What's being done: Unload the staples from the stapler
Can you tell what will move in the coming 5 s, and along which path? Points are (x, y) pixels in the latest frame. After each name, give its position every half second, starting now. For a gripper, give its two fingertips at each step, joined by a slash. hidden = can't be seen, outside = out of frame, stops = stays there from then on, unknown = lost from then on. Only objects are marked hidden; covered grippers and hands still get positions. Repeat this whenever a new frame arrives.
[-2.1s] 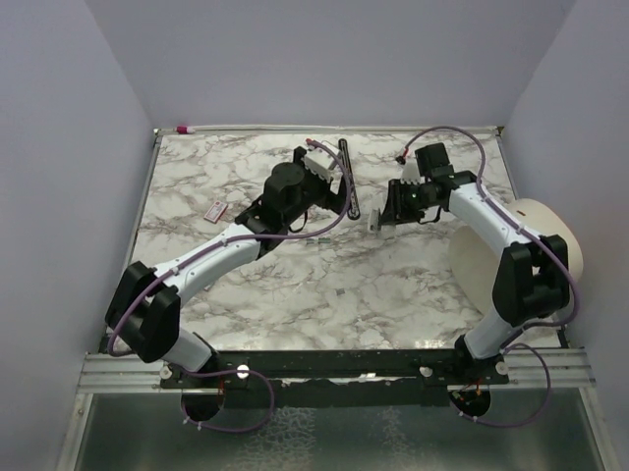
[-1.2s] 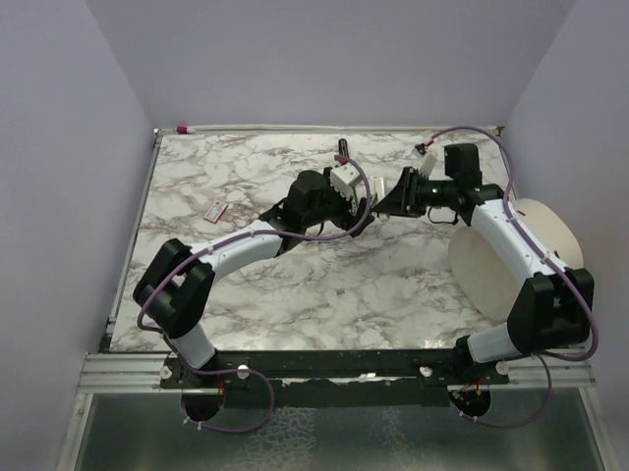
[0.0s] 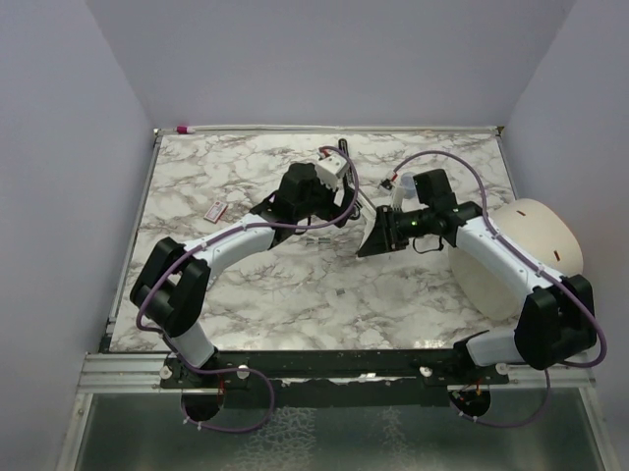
robot's left gripper: (327, 191)/(353, 207) (324, 185)/(350, 200) (326, 185)/(352, 201) (350, 190)/(368, 213) (364, 201)/(372, 211) (360, 196)/(368, 206) (363, 201)/(365, 203) (366, 204)/(367, 204) (367, 213)/(368, 213) (365, 218)/(365, 218) (353, 222)/(354, 222)
robot's right gripper: (360, 254)/(364, 253) (357, 251)/(362, 252) (367, 232)/(373, 234) (369, 233)/(373, 233) (371, 231)/(376, 231) (373, 230)/(377, 230) (373, 229)/(377, 229) (371, 227)/(376, 228) (365, 228)/(377, 231) (367, 223)/(389, 222) (359, 245)/(377, 215)

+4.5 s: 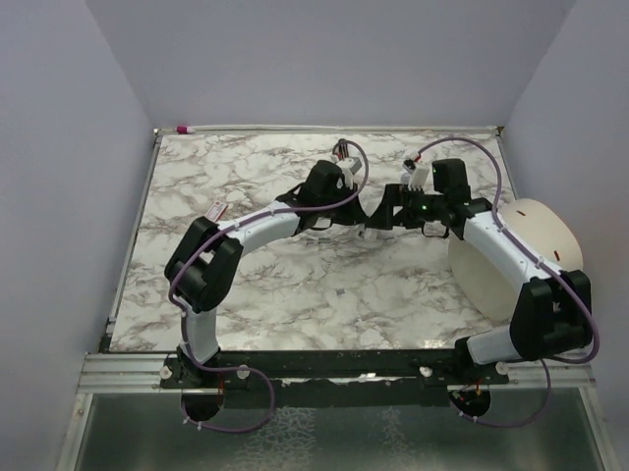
small white stapler: (367, 225) (358, 229) (352, 232) (351, 233) (346, 232) (343, 238) (341, 246) (342, 246) (344, 242) stops
robot's left gripper: (365, 218)/(365, 218) (353, 223)/(354, 222) (347, 233)/(347, 233) (346, 236)/(347, 236) (342, 234)/(342, 233) (338, 240)/(339, 240) (332, 253)/(333, 253) (336, 244)/(336, 244) (340, 240)/(340, 240) (338, 245)/(339, 244) (337, 245)/(338, 244)
robot's right gripper: (367, 223)/(389, 222) (359, 245)/(376, 215) (352, 249)/(360, 216) (351, 238)/(360, 211) (349, 222)/(357, 204) (352, 211)/(353, 208) (349, 217)/(350, 214) (348, 232)/(348, 231) (349, 231)/(360, 210) (340, 265)/(344, 231) (337, 253)/(340, 234)

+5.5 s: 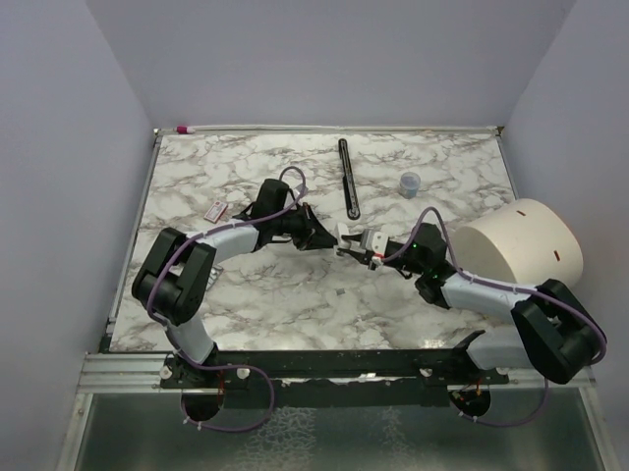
small white stapler: (341, 239) (339, 244) (350, 239) hidden hidden hidden hidden hidden (389, 154) stops
robot's left gripper: (337, 244)/(337, 243) (335, 247)/(336, 246) (326, 244)/(337, 239) (310, 198)/(328, 196) (297, 178)/(318, 180) (286, 191)/(308, 194) (277, 184)/(300, 186) (272, 184)/(295, 185) (202, 237)/(229, 226) (198, 262)/(217, 243) (217, 265)/(235, 247)
robot's right gripper: (340, 244)/(342, 236) (342, 238)/(344, 230) (351, 227)/(354, 221) (366, 177)/(371, 173) (378, 135)/(383, 132) (375, 140)/(391, 130) (372, 169)/(402, 156) (364, 239)/(385, 226) (359, 250)/(375, 236) stops

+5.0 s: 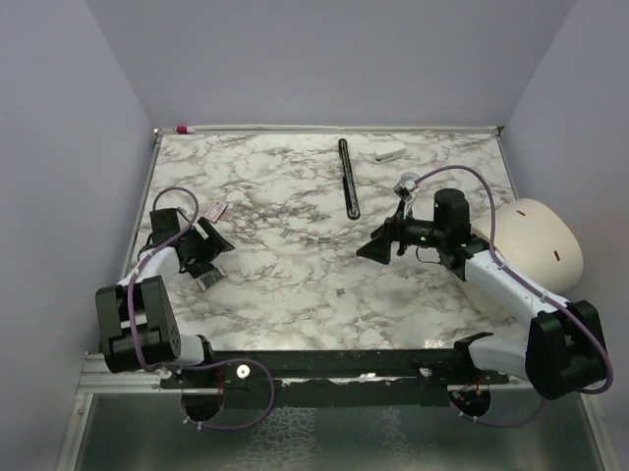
small open tray of staples: (210, 279) (212, 280) (214, 280) (220, 279) (248, 270) (263, 266) stops
robot's left gripper: (215, 264)/(233, 247) (197, 260)/(219, 240) (197, 284)/(217, 260) (204, 280)/(224, 257) (236, 274)/(257, 254) (250, 271)/(272, 252) (222, 217)/(250, 202) (234, 142)/(266, 136) (273, 197)/(301, 200) (280, 216)/(302, 221) (278, 227)/(295, 231)
robot's right gripper: (358, 250)/(371, 234) (358, 251)/(370, 236) (358, 251)/(370, 236) (358, 252)/(370, 237) (357, 252)/(370, 238) (356, 254)/(369, 241) (346, 246)/(364, 237) (314, 234)/(335, 215) (337, 235)/(359, 217) (338, 241)/(359, 223) (337, 240)/(358, 222)

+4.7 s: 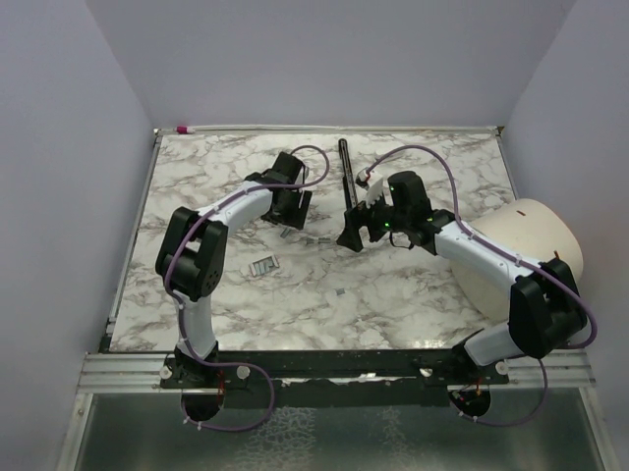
robot's left gripper: (278, 223)/(299, 228) (279, 231)/(294, 235) (280, 233)/(289, 236) (282, 234)/(288, 235) (284, 235)/(289, 236) (291, 247)/(297, 248) (267, 220)/(281, 219) (228, 184)/(245, 179) (221, 185)/(238, 179) stops
robot's right gripper: (338, 241)/(359, 223) (337, 241)/(358, 223) (337, 242)/(358, 224) (337, 242)/(357, 224) (336, 245)/(355, 227) (334, 246)/(353, 229) (336, 245)/(359, 232) (290, 231)/(320, 225) (280, 238)/(303, 231) (284, 240)/(301, 235) (287, 239)/(298, 237)

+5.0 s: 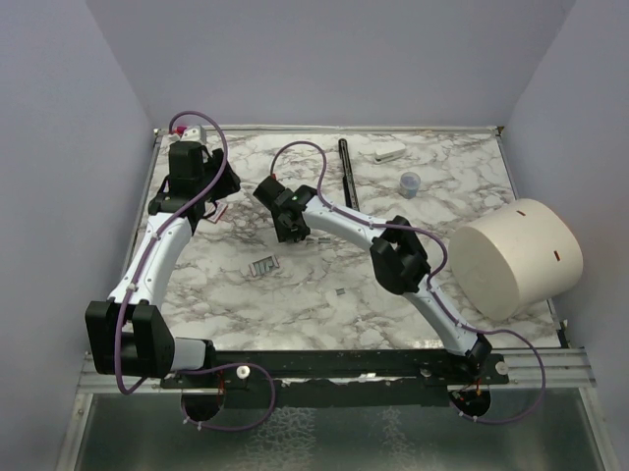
short silver staple strip: hidden hidden hidden hidden hidden (312, 198) (300, 190) (294, 187) stops
robot's left gripper: (220, 185)/(237, 179) (221, 184)/(238, 178) (221, 183)/(239, 177) (221, 183)/(239, 177) (222, 183)/(239, 177) (244, 180)/(261, 175) (277, 175)/(278, 169) (290, 179)/(286, 176) (292, 181)/(289, 180) stops
robot's right gripper: (287, 239)/(298, 237) (289, 238)/(297, 237) (291, 238)/(297, 236) (292, 237)/(297, 236) (291, 232)/(295, 231) (307, 213)/(311, 213) (302, 194)/(305, 194) (295, 193)/(297, 193) stops

